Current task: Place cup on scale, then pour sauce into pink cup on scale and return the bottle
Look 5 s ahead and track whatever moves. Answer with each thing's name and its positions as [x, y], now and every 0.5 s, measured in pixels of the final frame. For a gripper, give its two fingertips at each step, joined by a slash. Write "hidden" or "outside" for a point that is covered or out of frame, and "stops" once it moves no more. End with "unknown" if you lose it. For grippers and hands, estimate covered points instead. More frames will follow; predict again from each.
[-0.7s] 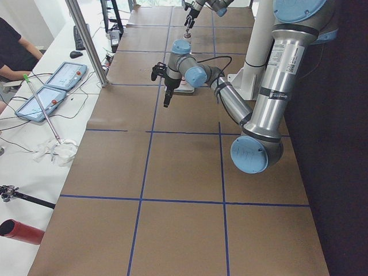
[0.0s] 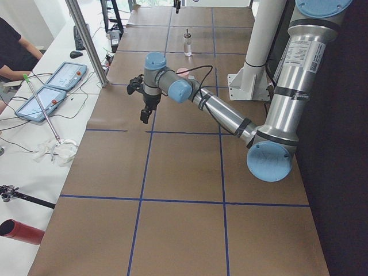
robot's left gripper: [146, 123]/[154, 111] [134, 159]/[143, 143] [145, 179]/[151, 162] [149, 180]/[155, 162] [159, 186]/[163, 166] [164, 195]/[167, 174] [162, 198]/[164, 176] [159, 201]/[162, 180] [159, 202]/[161, 181] stops
robot's right gripper: [179, 14]/[176, 9] [184, 12]/[182, 7] [185, 12]/[183, 7] [184, 12]/[182, 7] [183, 12]/[182, 8] [183, 12]/[181, 8] [184, 13]/[182, 8] [184, 13]/[183, 9] [184, 13]/[183, 8] [185, 10]/[184, 6] [186, 8]/[186, 3]

